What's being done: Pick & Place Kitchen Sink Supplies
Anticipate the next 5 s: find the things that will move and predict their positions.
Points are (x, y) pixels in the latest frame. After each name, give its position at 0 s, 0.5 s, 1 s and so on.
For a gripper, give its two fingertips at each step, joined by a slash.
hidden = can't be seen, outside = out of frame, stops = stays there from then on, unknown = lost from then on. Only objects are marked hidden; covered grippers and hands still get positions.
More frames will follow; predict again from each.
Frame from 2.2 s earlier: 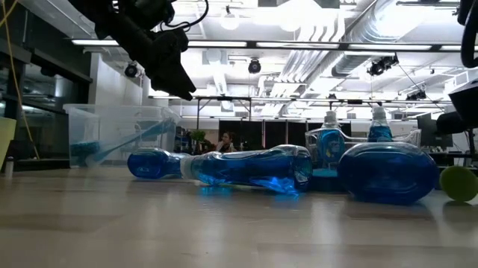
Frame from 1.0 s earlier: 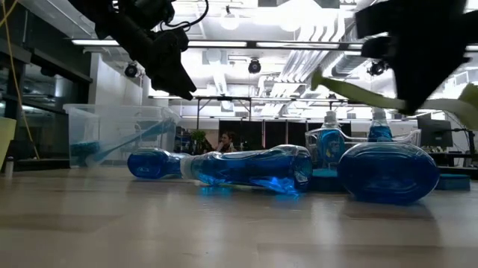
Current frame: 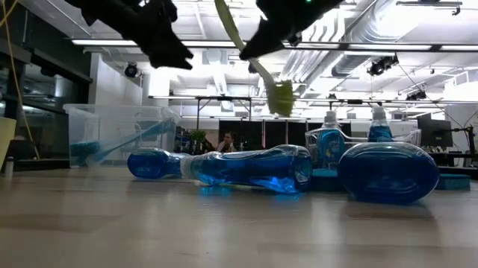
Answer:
green dish brush: (258, 65) (248, 57) (232, 47) (229, 48) (226, 48) (223, 49) (216, 55) (208, 61) (200, 67) (175, 75) (150, 83)
robot's left gripper: (194, 66)/(194, 55) (211, 19)/(206, 3) (213, 10)/outside (217, 3)/outside outside outside (226, 0)/outside (225, 16)/(225, 11) (213, 38)/(215, 36) (185, 38)/(187, 39) (165, 52)/(168, 55)
robot's right gripper: (240, 57)/(241, 57) (231, 42)/(233, 43) (217, 27)/(218, 28) (212, 24)/(213, 25) (211, 24)/(213, 25) (211, 26)/(212, 27) (210, 28)/(213, 30) (218, 35)/(227, 40) (243, 61)/(253, 61) (254, 86)/(264, 85) (256, 103)/(266, 103)

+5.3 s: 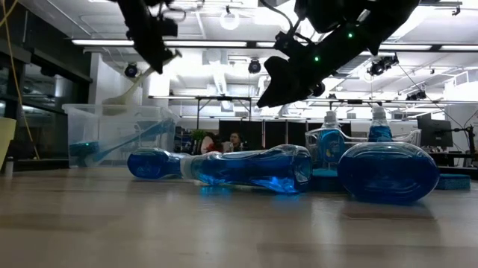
green dish brush: (134, 88) (125, 102) (116, 116) (113, 122) stops
robot's left gripper: (158, 73)/(160, 76) (147, 97)/(149, 100) (142, 106)/(144, 109) (143, 113)/(146, 117) (138, 110)/(142, 117) (132, 93)/(137, 100) (135, 78)/(144, 80) (145, 57)/(151, 52) (138, 42)/(142, 34) (134, 30)/(136, 19) (129, 33)/(131, 24)
robot's right gripper: (258, 106)/(267, 106) (258, 106)/(267, 106) (258, 106)/(267, 106) (258, 106)/(267, 106) (258, 106)/(267, 106) (258, 107)/(268, 107) (259, 108)/(268, 108) (256, 109)/(266, 113) (249, 95)/(261, 105) (245, 97)/(258, 102) (235, 144)/(251, 146)

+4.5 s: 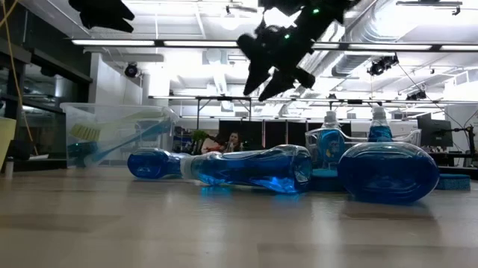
green dish brush: hidden hidden hidden hidden hidden hidden hidden (243, 138) (231, 122) (212, 96) (199, 78)
robot's left gripper: (134, 30)/(136, 19) (129, 33)/(131, 24) (125, 35)/(127, 26) (124, 35)/(127, 26) (124, 36)/(126, 27) (125, 35)/(127, 25) (125, 34)/(128, 24) (125, 34)/(128, 25) (137, 40)/(139, 32) (175, 42)/(177, 38) (190, 59)/(192, 54)
robot's right gripper: (245, 97)/(258, 102) (235, 144)/(251, 146) (236, 154)/(253, 156) (235, 160)/(252, 163) (232, 172)/(249, 173) (239, 177)/(253, 178) (244, 177)/(249, 177) (253, 155)/(257, 154) (249, 127)/(251, 125) (237, 91)/(236, 87) (223, 71)/(221, 66)

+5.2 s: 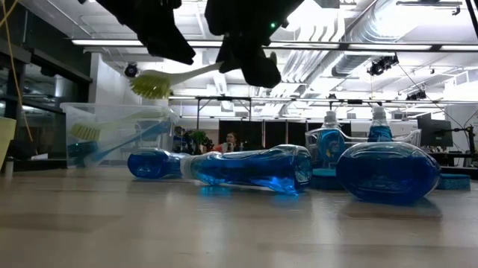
green dish brush: (195, 73) (176, 67) (178, 68) (181, 71) (182, 76) (178, 80) (155, 74) (138, 69) (126, 81) (122, 90) (118, 100)
robot's left gripper: (194, 63)/(196, 55) (201, 78)/(199, 65) (205, 75)/(203, 66) (202, 74)/(202, 72) (202, 78)/(202, 77) (194, 83)/(194, 82) (171, 80)/(171, 80) (152, 69)/(153, 70) (140, 89)/(141, 90) (137, 98)/(138, 99) (130, 103)/(132, 105)
robot's right gripper: (221, 70)/(219, 65) (206, 64)/(204, 58) (207, 65)/(205, 59) (207, 66)/(206, 59) (215, 65)/(216, 52) (242, 25)/(251, 15) (255, 81)/(264, 75) (248, 92)/(257, 86) (245, 91)/(255, 85) (243, 89)/(253, 84) (240, 89)/(250, 83)

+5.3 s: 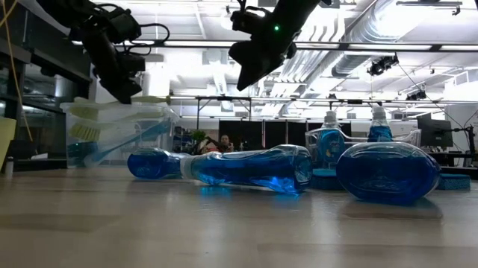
green dish brush: (115, 106) (116, 110) (117, 116) (118, 121) stops
robot's left gripper: (128, 104)/(129, 106) (130, 115)/(131, 116) (126, 114)/(129, 118) (124, 106)/(130, 112) (141, 90)/(146, 89) (151, 87)/(153, 76) (147, 101)/(151, 91) (142, 122)/(149, 112) (140, 131)/(143, 126) (141, 146)/(138, 143) (146, 149)/(142, 145)
robot's right gripper: (239, 89)/(249, 84) (239, 89)/(249, 84) (239, 90)/(249, 85) (238, 92)/(248, 87) (223, 126)/(225, 119) (212, 125)/(208, 116) (206, 158)/(196, 142) (200, 160)/(190, 143) (216, 150)/(220, 137) (215, 142)/(227, 144) (208, 129)/(219, 147)

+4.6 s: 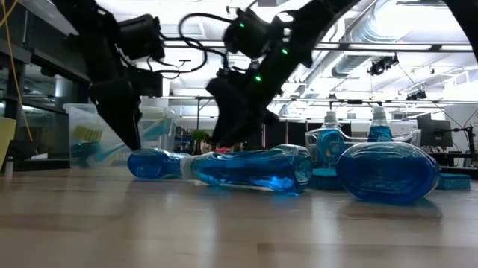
robot's left gripper: (139, 150)/(137, 148) (149, 147)/(145, 143) (151, 146)/(148, 142) (150, 147)/(151, 143) (143, 153)/(144, 149) (142, 156)/(144, 152) (144, 155)/(145, 151) (130, 150)/(133, 145) (123, 155)/(131, 148) (123, 157)/(131, 149) (131, 173)/(138, 164)
robot's right gripper: (213, 143)/(226, 146) (210, 131)/(222, 151) (202, 125)/(214, 144) (203, 133)/(217, 150) (191, 143)/(205, 160) (168, 153)/(182, 170) (155, 150)/(169, 168) (155, 152)/(170, 170) (155, 150)/(169, 169) (154, 149)/(168, 167) (152, 146)/(166, 166)

